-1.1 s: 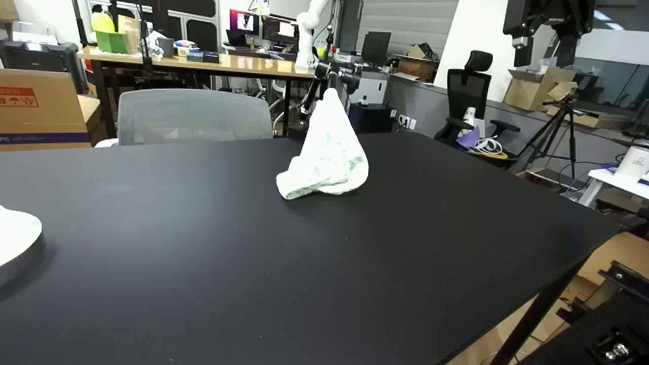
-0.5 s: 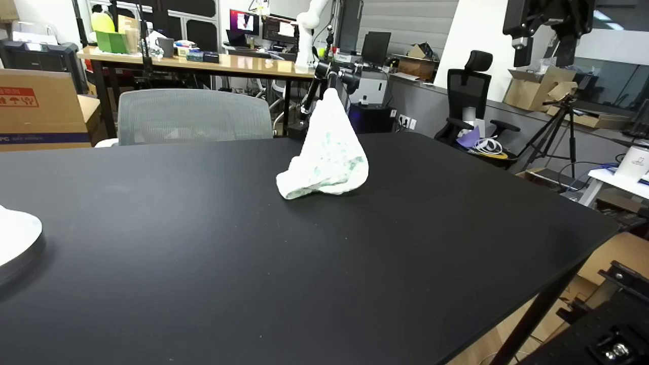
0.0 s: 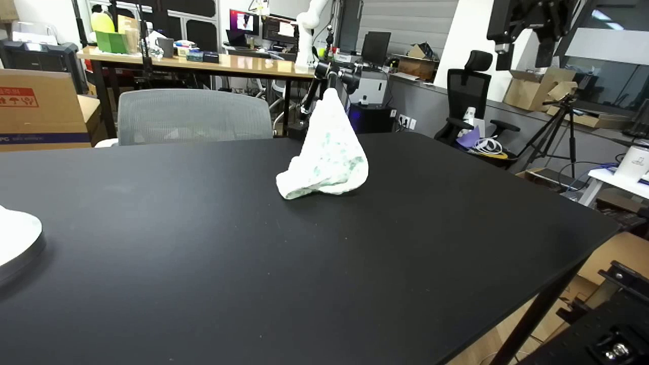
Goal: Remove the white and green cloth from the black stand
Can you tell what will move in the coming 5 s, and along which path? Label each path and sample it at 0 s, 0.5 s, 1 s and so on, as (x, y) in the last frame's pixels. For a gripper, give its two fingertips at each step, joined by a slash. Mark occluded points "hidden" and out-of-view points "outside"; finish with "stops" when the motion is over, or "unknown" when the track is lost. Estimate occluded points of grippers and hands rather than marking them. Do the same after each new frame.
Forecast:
white and green cloth: (328, 154) (328, 154) (328, 154) (328, 154) (328, 154) (331, 153) (336, 152) (357, 172) (378, 191) (387, 202) (387, 207)
robot gripper: (503, 69)/(542, 67) (426, 92)/(458, 84) (364, 117)/(389, 103) (340, 128)/(363, 113) (336, 130)/(350, 118) (345, 127)/(352, 118) (358, 121)/(363, 114) (382, 141)/(388, 134) (407, 161)/(412, 154) (419, 169)/(428, 161) (423, 168)/(437, 159)

